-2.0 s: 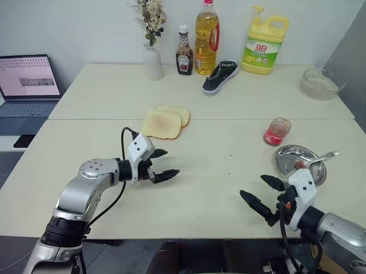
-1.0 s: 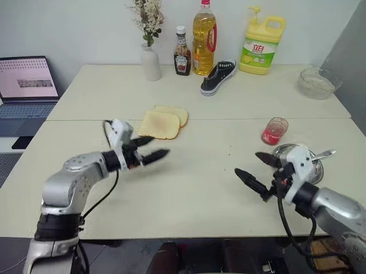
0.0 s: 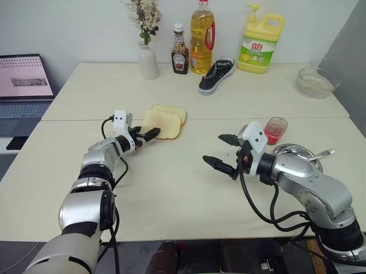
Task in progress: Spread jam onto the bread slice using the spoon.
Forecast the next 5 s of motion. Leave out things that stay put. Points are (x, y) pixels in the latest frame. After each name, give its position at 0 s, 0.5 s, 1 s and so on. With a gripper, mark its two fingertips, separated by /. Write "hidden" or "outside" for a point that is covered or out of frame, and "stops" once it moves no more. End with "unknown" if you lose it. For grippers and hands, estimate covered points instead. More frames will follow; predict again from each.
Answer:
bread slice: (161, 124) (167, 121) (177, 128) (205, 179) (221, 166) (221, 171) stops
metal spoon: (312, 158) (312, 158) (312, 158) (312, 158) (311, 158) (311, 158) (310, 157) (309, 157) (307, 156) (306, 155) (305, 154)
left gripper: (156, 132)/(160, 129) (158, 125)/(160, 123) (169, 124)/(172, 124) (192, 161)/(195, 167) (209, 151)/(211, 155) (206, 150)/(207, 160) (210, 139)/(213, 159) (227, 140)/(235, 166) (233, 137)/(242, 163) (231, 137)/(240, 162) (229, 137)/(238, 162)
right gripper: (218, 136)/(202, 157) (229, 138)/(211, 157) (246, 150)/(226, 168) (260, 166)/(239, 182) (259, 169)/(238, 185) (261, 169)/(239, 184) (286, 165)/(269, 174) (319, 151)/(316, 153) (323, 142)/(320, 143) (320, 138)/(316, 140) (319, 142)/(315, 143)

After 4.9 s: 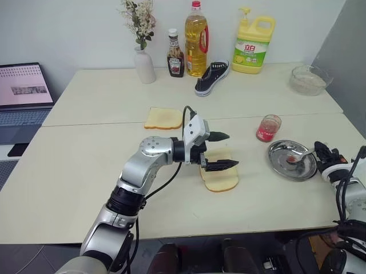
metal spoon: (305, 154) (305, 154) (304, 106) (291, 104) (277, 114) (272, 120) (276, 122) (280, 120) (287, 116) (296, 113) (286, 97)
left gripper: (230, 137)/(239, 162) (226, 135)/(235, 160) (224, 125)/(236, 149) (220, 122)/(233, 145) (216, 122)/(229, 144) (216, 122)/(229, 145) (216, 122)/(229, 145) (217, 122)/(230, 145) (218, 122)/(231, 145) (220, 122)/(232, 145) (209, 132)/(218, 155)
right gripper: (319, 142)/(315, 144) (319, 139)/(316, 141) (318, 87)/(313, 91) (302, 84)/(298, 89) (283, 100)/(279, 103) (276, 109)/(272, 111) (281, 112)/(277, 114) (286, 110)/(282, 114) (298, 104)/(294, 107) (312, 100)/(307, 104) (307, 79)/(303, 83)

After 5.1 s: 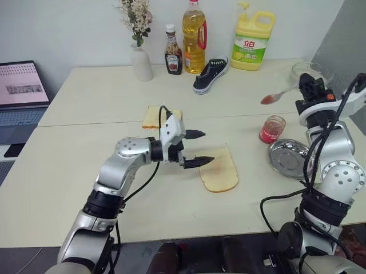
metal spoon: (283, 93) (229, 129) (225, 148) (220, 150) (225, 142) (225, 154) (227, 156) (233, 161) stops
left gripper: (206, 134)/(215, 158) (188, 155)/(197, 179) (188, 154)/(199, 178) (189, 155)/(199, 178) (190, 153)/(201, 176) (194, 150)/(204, 174) (196, 150)/(206, 174) stops
right gripper: (305, 74)/(301, 78) (236, 112)/(233, 115) (225, 131)/(222, 134) (218, 133)/(216, 136) (226, 124)/(223, 127) (234, 138)/(232, 141) (238, 143)/(235, 146) (245, 150)/(242, 152) stops

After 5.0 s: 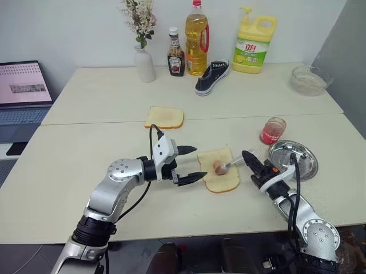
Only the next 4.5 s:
metal spoon: (232, 163) (230, 167) (234, 170) (238, 174) (241, 175) (246, 152) (273, 149) (295, 154) (305, 160) (296, 159)
left gripper: (197, 148)/(208, 172) (198, 150)/(208, 174) (198, 150)/(208, 174) (198, 150)/(208, 174) (198, 150)/(208, 174) (200, 148)/(206, 175) (214, 143)/(218, 172) (231, 139)/(235, 169) (244, 137)/(248, 166) (220, 131)/(226, 157)
right gripper: (245, 150)/(242, 153) (241, 153)/(239, 156) (247, 158)/(245, 160) (250, 161)/(248, 164) (253, 162)/(251, 164) (260, 138)/(258, 142) (287, 137)/(284, 141) (310, 145)/(306, 149) (326, 150)/(321, 154) (345, 148)/(340, 151)

